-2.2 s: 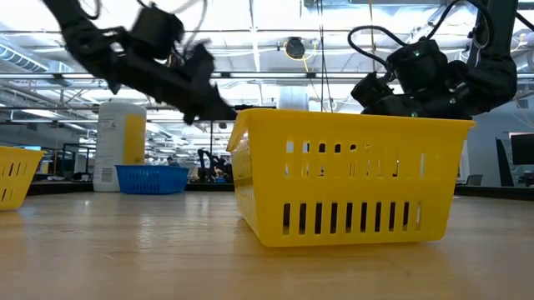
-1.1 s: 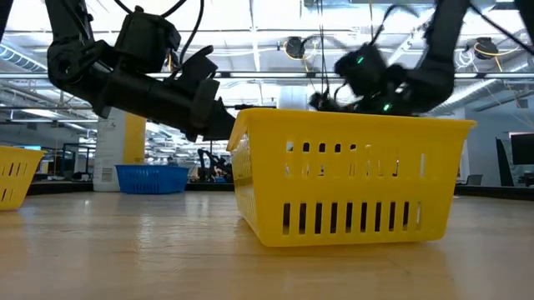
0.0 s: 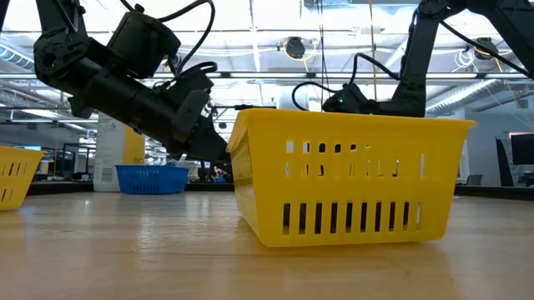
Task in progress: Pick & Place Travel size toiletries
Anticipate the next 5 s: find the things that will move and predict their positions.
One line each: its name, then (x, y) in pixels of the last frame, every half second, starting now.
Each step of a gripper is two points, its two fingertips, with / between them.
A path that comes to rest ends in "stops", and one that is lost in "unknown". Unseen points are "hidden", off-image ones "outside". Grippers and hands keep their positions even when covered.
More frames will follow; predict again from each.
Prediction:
white toiletry tube: hidden hidden (322, 68) (316, 87) (309, 106) (285, 114) hidden hidden hidden hidden hidden
robot's left gripper: (241, 160)/(242, 159) (249, 143)/(250, 143) (310, 75)/(318, 74) (328, 59)/(333, 55) (326, 70)/(329, 69) (272, 104)/(272, 105) (100, 89)/(98, 81) outside outside (117, 102)/(121, 89) (219, 110)/(223, 100)
robot's right gripper: (304, 188)/(309, 188) (321, 169)/(319, 170) (331, 86)/(326, 90) (332, 74)/(328, 77) (321, 96)/(316, 102) (321, 102)/(313, 111) (297, 75)/(296, 79) (270, 57)/(273, 60) (270, 63)/(272, 67) (275, 88)/(281, 89) (329, 155)/(335, 151)

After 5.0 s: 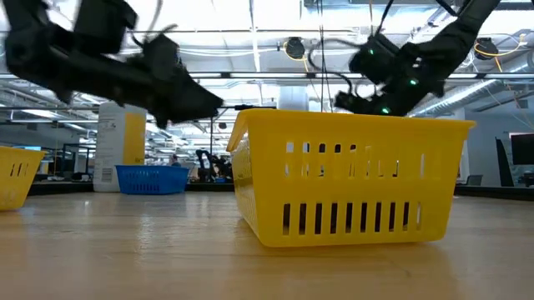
robot's left gripper: (219, 110)/(223, 100) (294, 143)/(300, 140) (352, 181)/(356, 181) (361, 175)/(365, 175) (363, 179)/(367, 179) (362, 197)/(367, 197) (361, 198)/(365, 198) (362, 197)/(366, 197) (334, 158)/(338, 158) (303, 191)/(308, 192) (304, 190)/(308, 192)
robot's right gripper: (329, 155)/(335, 151) (403, 173)/(415, 174) (421, 184)/(435, 195) (410, 171)/(423, 186) (423, 176)/(439, 188) (408, 177)/(424, 192) (399, 167)/(412, 185) (400, 174)/(405, 179) (398, 172)/(398, 172) (406, 119)/(406, 119) outside

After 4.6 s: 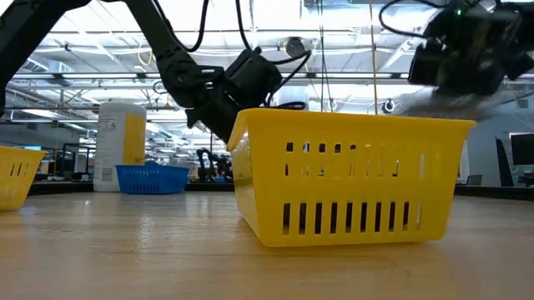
robot's left gripper: (304, 190)/(308, 191) (306, 188)/(310, 189) (321, 163)/(326, 164) (324, 153)/(329, 153) (321, 153)/(326, 153) (321, 153)/(326, 153) (321, 153)/(326, 153) (321, 153)/(326, 153) (323, 144)/(328, 144) (323, 117)/(328, 116) (289, 99)/(293, 98)
robot's right gripper: (424, 107)/(424, 107) outside outside outside outside outside outside outside (504, 63)/(497, 72) (415, 80)/(415, 80) (439, 124)/(439, 125)

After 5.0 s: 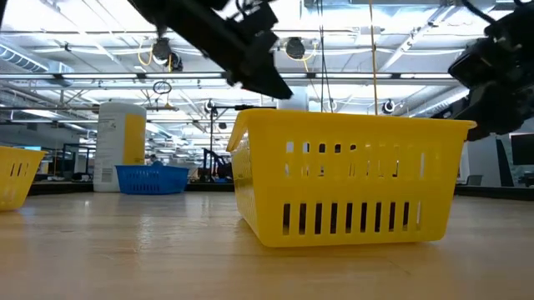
robot's left gripper: (289, 99)/(293, 98) (211, 104)/(213, 101) (153, 76)/(152, 71) (140, 88)/(138, 84) (133, 83)/(127, 78) (131, 76)/(125, 72) (132, 72)/(126, 68) stops
robot's right gripper: (439, 124)/(439, 125) (445, 105)/(445, 105) (432, 44)/(432, 44) (432, 43)/(432, 43) (432, 42)/(432, 42) (432, 42)/(432, 42) (432, 42)/(432, 42) (432, 42)/(432, 42) (418, 70)/(418, 70) (416, 87)/(416, 87) (422, 88)/(422, 88)

